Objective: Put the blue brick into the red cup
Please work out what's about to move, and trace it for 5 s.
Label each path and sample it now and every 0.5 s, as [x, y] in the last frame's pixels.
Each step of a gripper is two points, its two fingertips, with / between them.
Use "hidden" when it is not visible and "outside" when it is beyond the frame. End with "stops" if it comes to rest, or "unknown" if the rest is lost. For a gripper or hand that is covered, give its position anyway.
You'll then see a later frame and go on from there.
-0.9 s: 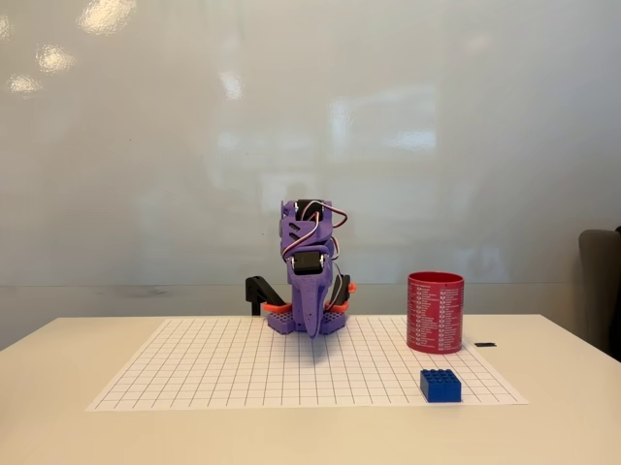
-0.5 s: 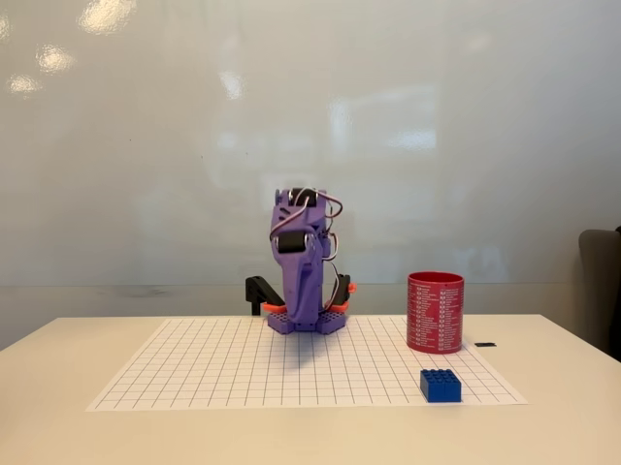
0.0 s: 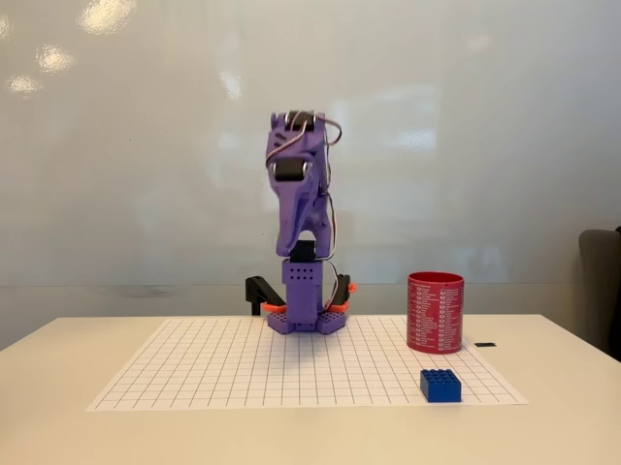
blue brick: [441, 386] [441, 386] [441, 386] [441, 386] [441, 386] [441, 386] [441, 386] [441, 386] [439, 384] [434, 387] [389, 299]
purple robot gripper: [287, 247]/[287, 248] [332, 260]/[333, 261] [394, 292]/[397, 292] [415, 314]/[417, 315] [422, 335]/[424, 337] [425, 354]/[427, 356] [420, 363]/[441, 357] [415, 375]/[465, 363] [422, 382]/[439, 395] [419, 388]/[427, 405] [375, 307]/[381, 311]

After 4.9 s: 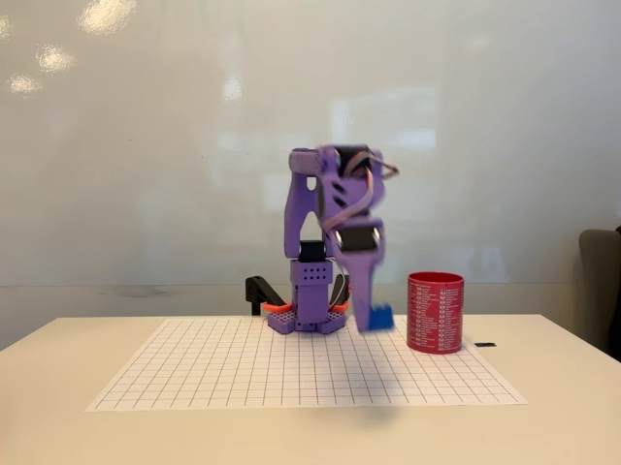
blue brick: [375, 317] [445, 227] [443, 217] hidden hidden hidden hidden hidden hidden hidden hidden
purple robot gripper: [361, 324]/[363, 332] [429, 242]/[454, 228] [430, 231]/[457, 218] [424, 246]/[451, 237] [418, 262]/[446, 256] [415, 276]/[432, 273] [433, 252]/[438, 249] [337, 133]/[338, 127] [307, 176]/[308, 172] [302, 265]/[302, 264] [298, 336]/[298, 338]

